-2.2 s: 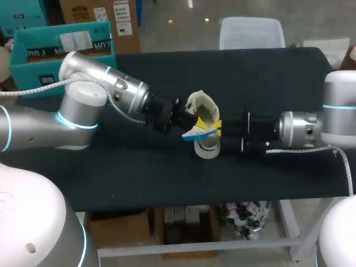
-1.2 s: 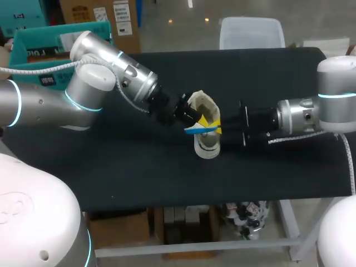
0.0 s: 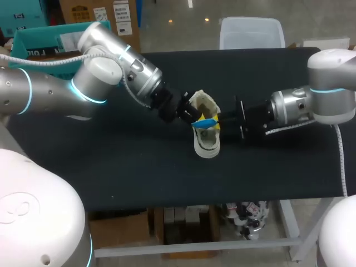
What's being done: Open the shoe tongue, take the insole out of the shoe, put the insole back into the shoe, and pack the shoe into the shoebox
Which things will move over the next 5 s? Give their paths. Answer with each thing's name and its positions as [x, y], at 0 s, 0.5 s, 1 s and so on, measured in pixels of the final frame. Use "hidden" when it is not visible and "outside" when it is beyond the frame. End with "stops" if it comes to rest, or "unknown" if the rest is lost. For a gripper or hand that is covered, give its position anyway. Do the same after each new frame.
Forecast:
robot's right gripper: [212, 125] [214, 125] [217, 128] [216, 129] [217, 130] [214, 126] [215, 127] [217, 131] stops

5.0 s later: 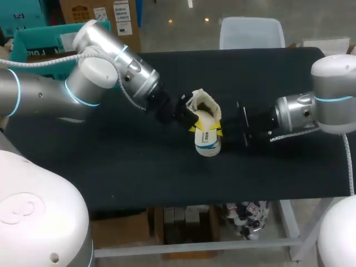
white and blue insole: [205, 125] [204, 122] [204, 121] [205, 122] [206, 122] [206, 121] [207, 121] [207, 120] [206, 120] stops

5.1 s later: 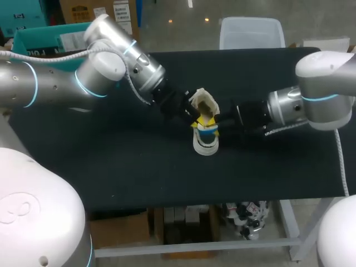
robot's left gripper: [201, 123] [202, 124] [202, 124] [202, 122] [203, 122] [202, 124] [200, 120] [192, 113] [170, 107] [165, 104] [155, 101]
robot's right gripper: [211, 128] [215, 133] [213, 131] [212, 129] [212, 129] [213, 134] [212, 134] [209, 136] stops

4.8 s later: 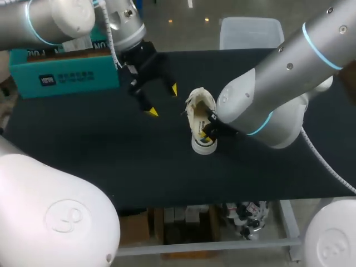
robot's left gripper: [165, 101] [150, 100] [151, 103] [146, 103] [135, 104] [133, 108] [132, 107] [137, 101] stops
robot's right gripper: [207, 137] [205, 136] [206, 135] [209, 134] [204, 129] [205, 128] [204, 131] [205, 133] [205, 124] [221, 103] [232, 99]

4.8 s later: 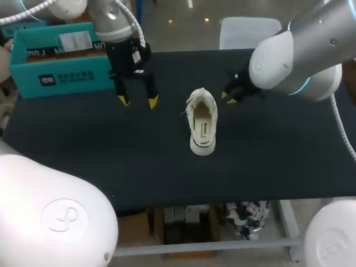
canvas sneaker: [202, 121] [202, 121] [202, 121] [202, 121] [202, 121] [202, 121] [201, 121] [194, 119] [171, 104] [155, 84] [135, 63]
white and blue insole: [202, 121] [202, 121] [202, 121] [202, 121] [202, 121] [202, 121] [202, 121] [194, 118] [172, 106] [154, 87] [133, 67]
robot's left gripper: [139, 100] [139, 100] [142, 100] [151, 98] [167, 109] [181, 110] [185, 111] [188, 107] [166, 91] [148, 68] [131, 45]
robot's right gripper: [229, 98] [231, 97] [241, 93] [247, 91] [261, 90] [264, 89] [265, 90] [269, 91] [266, 91] [260, 89] [250, 94]

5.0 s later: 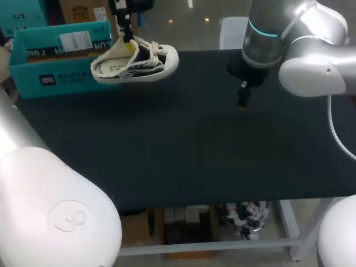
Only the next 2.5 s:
canvas sneaker: [135, 63] [102, 45] [85, 39] [67, 32] [59, 35] [63, 48]
white and blue insole: [133, 67] [101, 48] [83, 42] [66, 36] [58, 39] [62, 52]
robot's left gripper: [131, 45] [100, 26] [100, 23] [65, 11] [50, 15] [57, 31]

